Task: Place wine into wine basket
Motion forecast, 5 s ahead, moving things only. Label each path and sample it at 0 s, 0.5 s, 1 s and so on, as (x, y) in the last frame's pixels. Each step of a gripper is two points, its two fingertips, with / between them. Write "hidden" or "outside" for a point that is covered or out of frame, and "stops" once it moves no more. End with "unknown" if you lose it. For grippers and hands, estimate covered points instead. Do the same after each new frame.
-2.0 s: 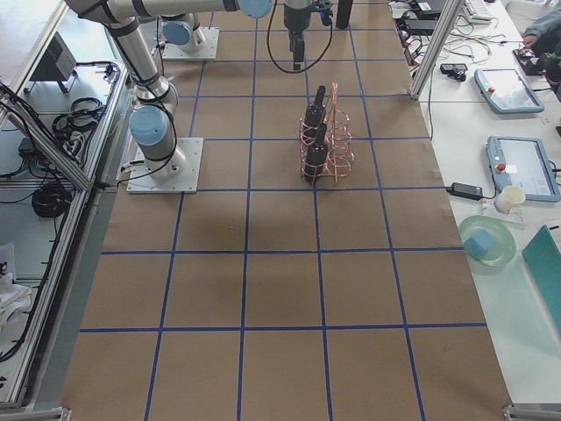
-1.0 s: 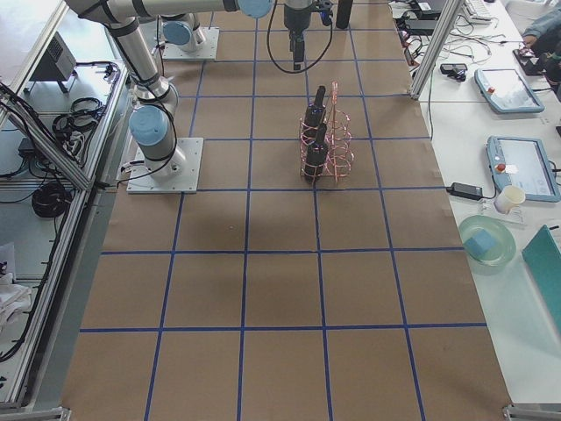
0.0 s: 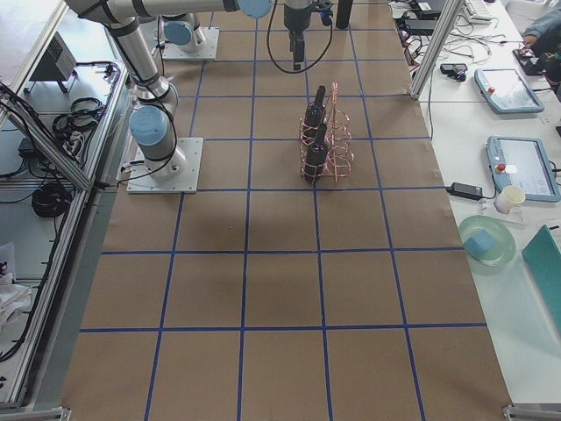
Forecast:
dark wine bottle: (345, 10) (345, 10) (345, 10) (345, 10) (345, 10) (345, 10) (345, 10) (344, 9) (344, 8) (340, 12) (330, 23)

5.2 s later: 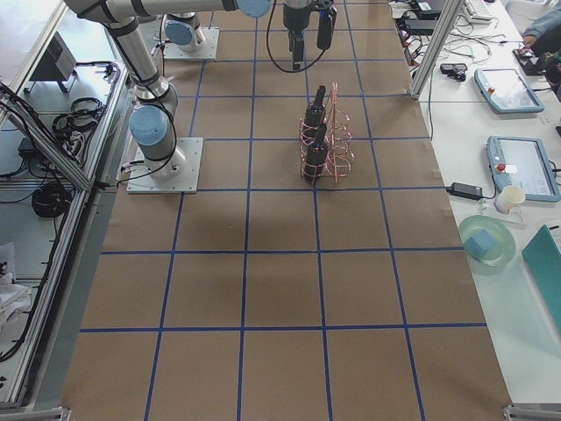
dark wine bottle: (326, 27) (311, 47) (300, 62) (300, 67) stops
robot's left gripper: (328, 1)/(328, 5) (310, 25)/(310, 29) (301, 39)/(300, 43) (302, 43)/(301, 47) (301, 37)/(299, 46) (305, 17)/(306, 28) outside outside outside outside outside
robot's right gripper: (293, 53)/(296, 71) (293, 53)/(296, 71) (293, 52)/(295, 70) (292, 52)/(295, 70) (293, 52)/(295, 70) (291, 51)/(292, 69) (291, 42)/(290, 61) (300, 26)/(301, 41) (302, 29)/(302, 42) (302, 40)/(302, 51) (302, 41)/(303, 53)

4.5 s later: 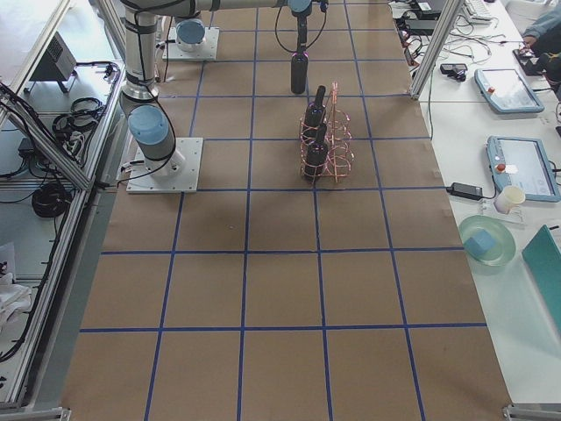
dark wine bottle: (299, 71) (299, 71) (299, 71) (297, 70) (293, 68) (288, 65) (290, 70) (302, 86) (313, 102) (318, 109) (321, 115)
robot's right gripper: (302, 40)/(302, 51) (302, 41)/(303, 53) (302, 42)/(302, 53) (301, 46)/(301, 52) (300, 47)/(300, 51) (298, 42)/(298, 46) (283, 41)/(284, 46) (292, 64)/(294, 70) (316, 76)/(317, 83) (320, 83)/(322, 89) (323, 85)/(324, 92)

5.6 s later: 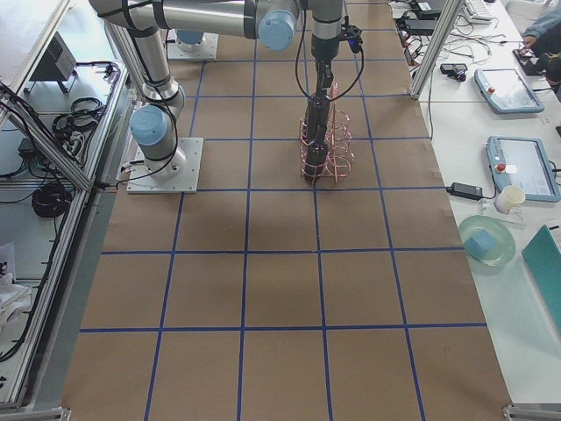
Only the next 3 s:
dark wine bottle: (319, 118) (317, 123) (317, 127) (317, 131) stops
robot's right gripper: (320, 89)/(322, 96) (319, 94)/(321, 100) (321, 102)/(323, 109) (320, 107)/(322, 114) (319, 110)/(321, 116) (317, 109)/(319, 119) (316, 84)/(321, 102)

